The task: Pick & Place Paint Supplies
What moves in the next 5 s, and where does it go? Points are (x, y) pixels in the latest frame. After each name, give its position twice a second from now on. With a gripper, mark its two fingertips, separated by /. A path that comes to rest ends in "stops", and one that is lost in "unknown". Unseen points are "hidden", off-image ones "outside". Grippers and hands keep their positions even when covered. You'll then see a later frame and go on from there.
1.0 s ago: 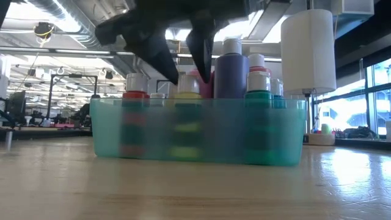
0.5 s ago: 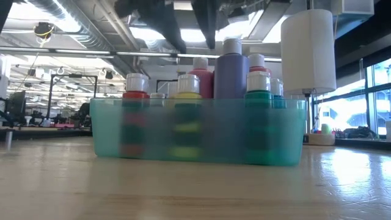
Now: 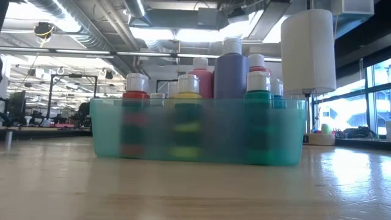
robot's left gripper: (181, 2)/outside (157, 9)/(158, 9) (138, 22)/(138, 22) (127, 23)/(127, 23) (119, 30)/(119, 30) (117, 39)/(117, 39) (117, 59)/(117, 58) (116, 65)/(116, 65) (115, 68)/(115, 68) (114, 74)/(114, 74) (113, 87)/(113, 87)
robot's right gripper: outside outside outside outside outside (327, 18)/(327, 18) (323, 44)/(323, 44) (323, 38)/(323, 38) (320, 43)/(320, 43) (311, 51)/(311, 51) (312, 51)/(311, 51)

